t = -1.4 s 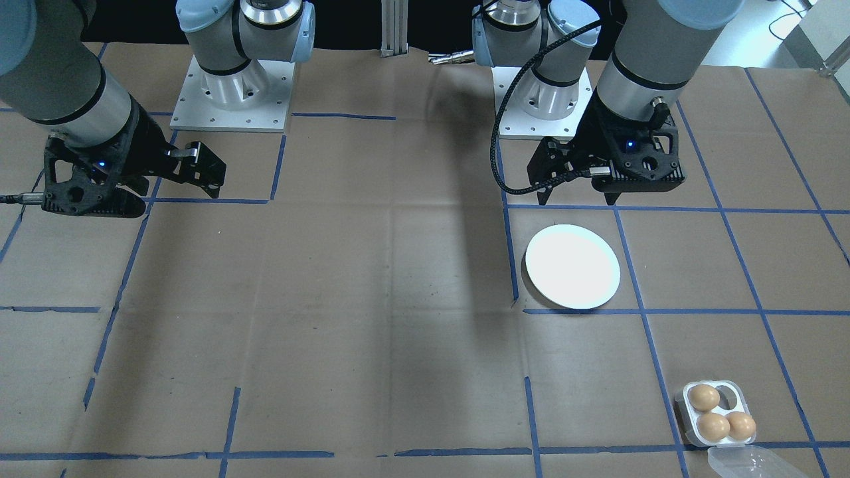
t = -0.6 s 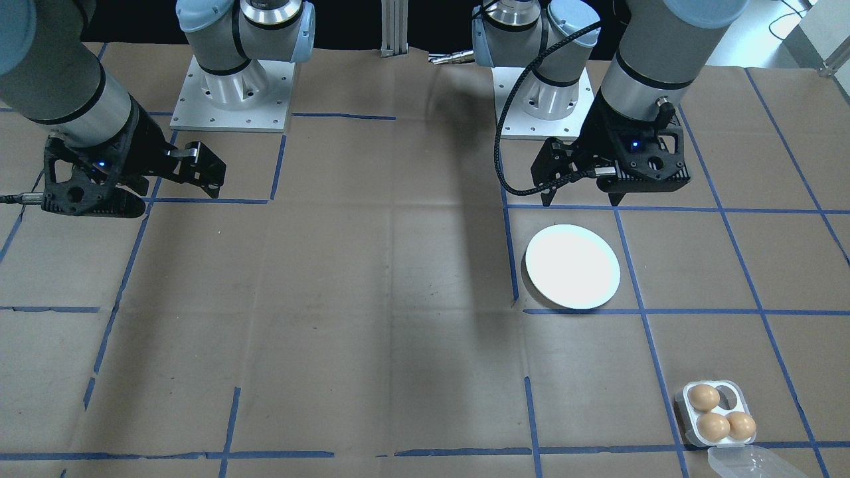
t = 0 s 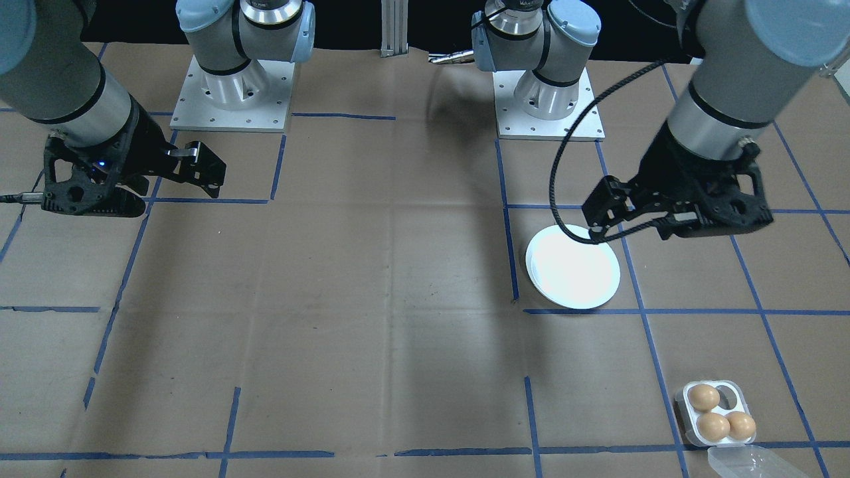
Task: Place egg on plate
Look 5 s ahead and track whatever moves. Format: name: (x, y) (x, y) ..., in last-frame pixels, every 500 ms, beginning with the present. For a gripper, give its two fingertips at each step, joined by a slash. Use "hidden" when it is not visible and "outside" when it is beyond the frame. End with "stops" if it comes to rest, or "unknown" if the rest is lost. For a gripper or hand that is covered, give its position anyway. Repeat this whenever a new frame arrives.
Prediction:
robot's left gripper: (661, 235)/(597, 239) (773, 301)/(710, 307) (818, 348)/(757, 349) (792, 367)/(735, 367) (762, 391)/(710, 390) (740, 393)/(693, 391) (730, 395)/(693, 393) (729, 397)/(695, 396) (725, 397)/(693, 395) (714, 397)/(698, 396) (710, 397)/(710, 397)

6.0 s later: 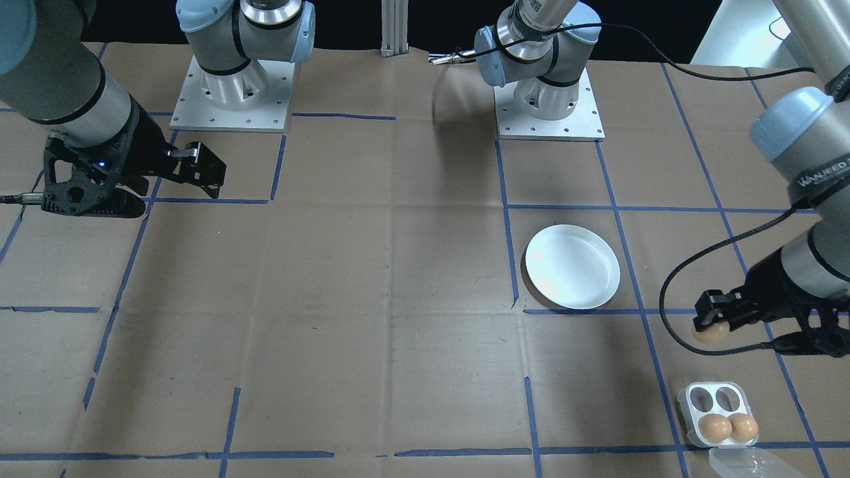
brown egg: (713, 331) (659, 305) (605, 280) (582, 271) (594, 279) (603, 285) stops
robot's left gripper: (709, 326)/(709, 326) (616, 268)/(616, 268) (595, 263)/(568, 264) (605, 262)/(561, 264) (644, 253)/(594, 256) (688, 275)/(632, 279) (769, 353)/(708, 351) (837, 383)/(772, 362) (834, 410)/(775, 368) (795, 429)/(750, 378) (780, 450)/(740, 399)

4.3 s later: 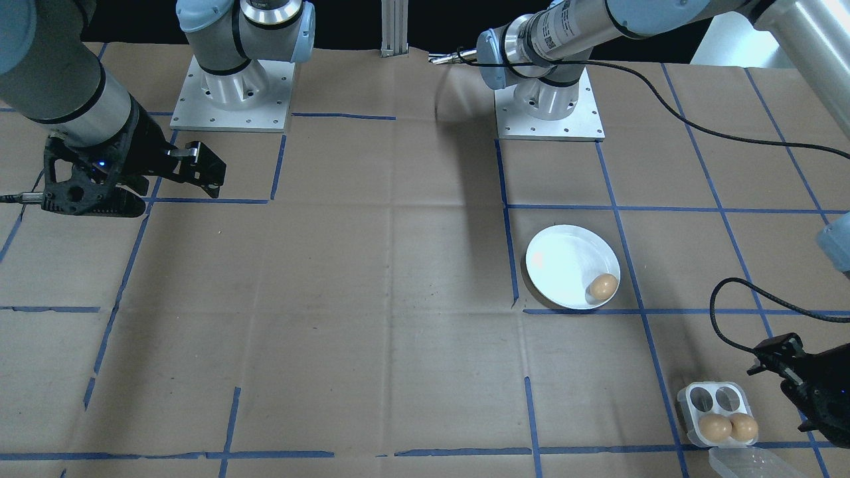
brown egg: (741, 426) (741, 426) (741, 426) (741, 426) (741, 426) (741, 426) (745, 412) (750, 391) (755, 371) (728, 329) (669, 291)
robot's left gripper: (804, 423)/(756, 373) (785, 446)/(744, 394) (771, 453)/(733, 403) (763, 450)/(729, 403) (756, 444)/(727, 405) (752, 439)/(730, 408) (750, 435)/(733, 413) (760, 438)/(743, 417) (776, 404)/(760, 385) (724, 316)/(710, 304) (646, 250)/(632, 246)

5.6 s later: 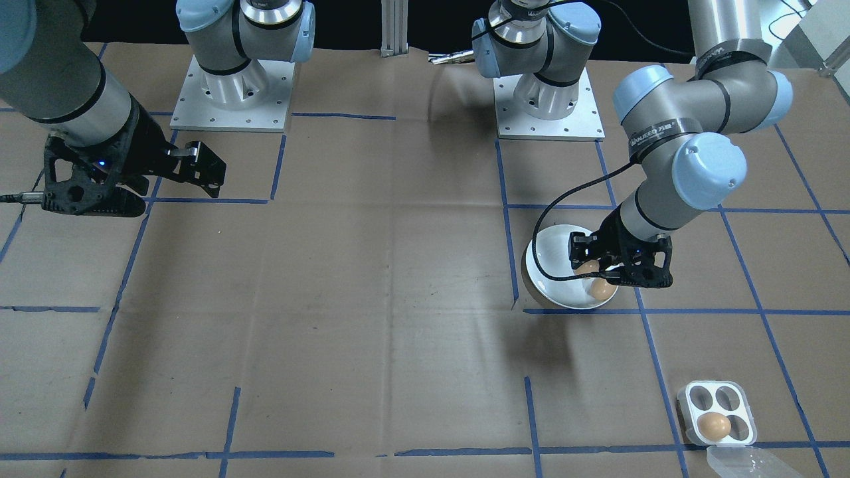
brown egg: (587, 268) (581, 277) (575, 285) (571, 292) stops
brown egg: (713, 426) (713, 426) (713, 426) (713, 426) (713, 426) (713, 426) (713, 426) (713, 428) (714, 429) (719, 424) (732, 409)
robot's left gripper: (595, 266)/(581, 265) (600, 277)/(554, 274) (604, 276)/(558, 273) (644, 285)/(592, 283) (714, 316)/(656, 318) (810, 402)/(750, 406) (785, 438)/(732, 436) (746, 428)/(696, 424) (738, 429)/(699, 426) (728, 427)/(707, 425) (722, 425)/(715, 425)

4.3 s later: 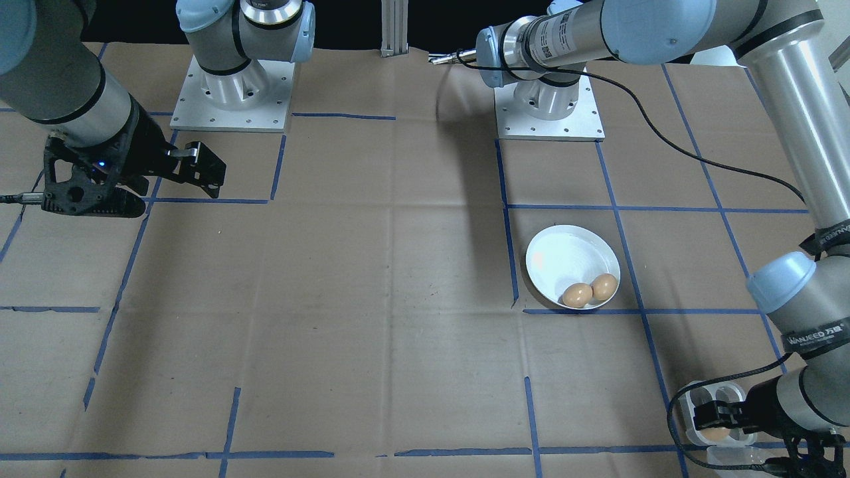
brown egg: (715, 429) (728, 414) (741, 398) (713, 360) (641, 297) (584, 252) (572, 263) (559, 274) (548, 279) stops
robot's left gripper: (732, 428)/(704, 426) (722, 426)/(713, 425) (735, 414)/(729, 413) (743, 350)/(738, 350) (653, 259)/(649, 260) (580, 248)/(577, 249) (584, 259)/(544, 265) (590, 263)/(545, 269) (622, 250)/(571, 258) (627, 201)/(570, 209) (603, 182)/(543, 188)

